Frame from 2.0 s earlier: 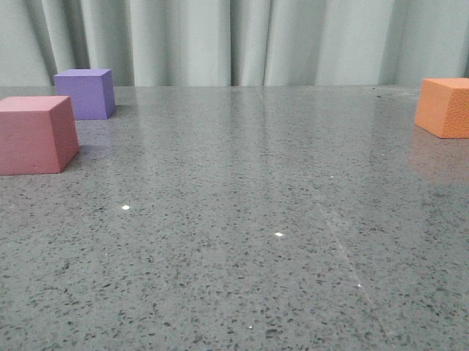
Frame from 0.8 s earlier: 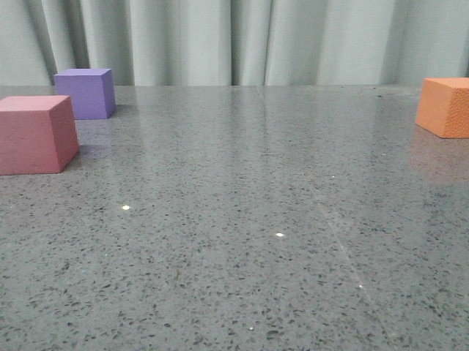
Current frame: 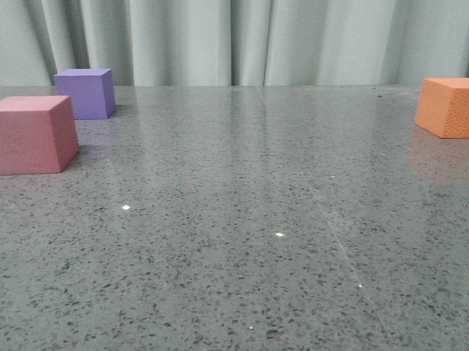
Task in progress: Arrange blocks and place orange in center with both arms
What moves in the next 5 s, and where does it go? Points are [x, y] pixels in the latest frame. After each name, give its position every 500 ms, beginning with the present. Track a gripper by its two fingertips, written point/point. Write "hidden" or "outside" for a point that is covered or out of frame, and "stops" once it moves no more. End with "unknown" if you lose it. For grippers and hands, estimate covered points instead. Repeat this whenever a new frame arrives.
orange block: [453, 108] [453, 108] [453, 108] [453, 108] [453, 108] [453, 108] [453, 108] [453, 108] [451, 104] [446, 89] [384, 50]
robot's right gripper: outside outside outside outside outside outside [443, 61]/outside [428, 96]/outside [429, 106]/outside [430, 105]/outside [362, 38]/[402, 41]

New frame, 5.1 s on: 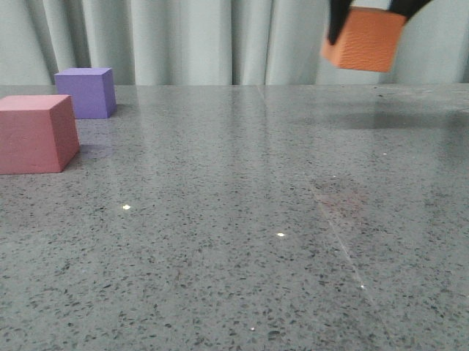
orange block: [363, 39] [274, 72] [233, 91] [236, 99] [238, 107] [233, 114] stops
robot's right gripper: [338, 36]/[378, 40] [242, 76]/[285, 81] [210, 84]/[251, 95] [206, 85]/[254, 98] [218, 92]/[269, 102] [222, 21]/[278, 34] outside outside outside outside outside

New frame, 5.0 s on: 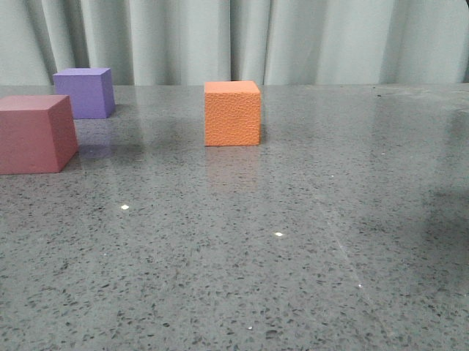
orange block: [233, 114] [233, 114] [233, 114] [233, 114] [234, 113] [233, 112] hidden hidden hidden [41, 45] [55, 75]
robot's left gripper: outside [207, 8]/[218, 19] [217, 58]/[228, 69] [220, 81]/[231, 93] [222, 90]/[232, 102] [224, 90]/[231, 99] outside outside outside outside/[35, 20] [36, 68]/[70, 64]

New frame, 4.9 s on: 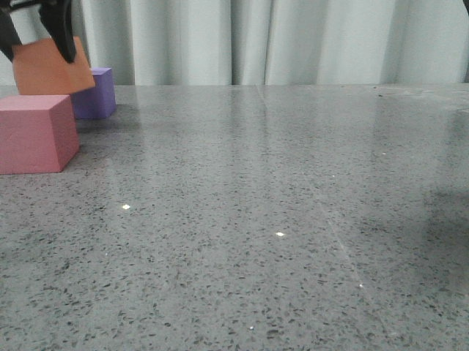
orange block: [53, 69] [63, 102] [62, 107] stops
robot's left gripper: [32, 57]/[66, 53] [44, 92]/[77, 89] [36, 99]/[83, 95] [35, 76]/[87, 71] outside outside outside outside outside outside outside

